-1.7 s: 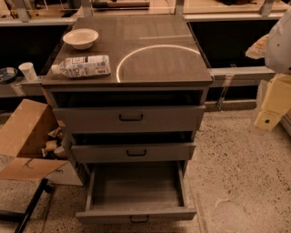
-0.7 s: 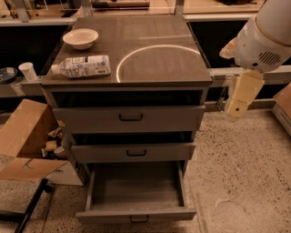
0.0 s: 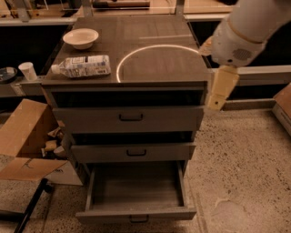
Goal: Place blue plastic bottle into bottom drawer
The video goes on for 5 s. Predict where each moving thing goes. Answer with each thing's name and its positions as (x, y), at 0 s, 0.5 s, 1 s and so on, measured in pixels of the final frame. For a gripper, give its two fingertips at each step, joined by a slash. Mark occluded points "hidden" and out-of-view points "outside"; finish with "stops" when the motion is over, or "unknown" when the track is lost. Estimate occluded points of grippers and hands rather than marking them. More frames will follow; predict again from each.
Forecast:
robot gripper with yellow fingers: (212, 111)/(199, 53) (172, 98)/(158, 46) (150, 92)/(136, 44) (139, 90)/(126, 44) (129, 85)/(119, 40) (119, 80)/(112, 35) (110, 78)/(107, 36) (103, 79)/(101, 39) (98, 78)/(97, 47) (95, 75)/(94, 55) (93, 73)/(92, 57)

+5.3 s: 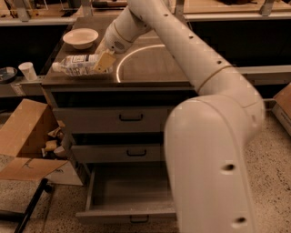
clear plastic bottle with blue label: (85, 65) (87, 58) (88, 63) (88, 73) (94, 86) (104, 111) (105, 125) (112, 146) (124, 174) (127, 177) (139, 183)
robot gripper with yellow fingers: (95, 71)/(94, 56) (99, 67)/(100, 50) (100, 73)/(100, 55) (101, 82)/(100, 63) (106, 96)/(106, 76) (116, 123)/(117, 102) (118, 135)/(118, 115) (123, 156)/(124, 136) (130, 184)/(133, 167) (134, 187)/(136, 170) (145, 192)/(147, 177)

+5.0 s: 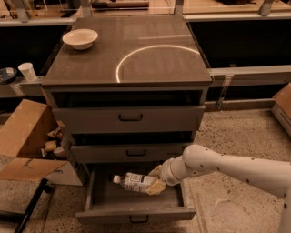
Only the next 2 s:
clear plastic bottle with blue label: (139, 183) (144, 185) (150, 187) (152, 188) (155, 188)
robot gripper with yellow fingers: (145, 192)/(147, 177) (150, 194)/(152, 180) (155, 196)/(157, 183) (156, 194)/(158, 183) (158, 193)/(160, 182)

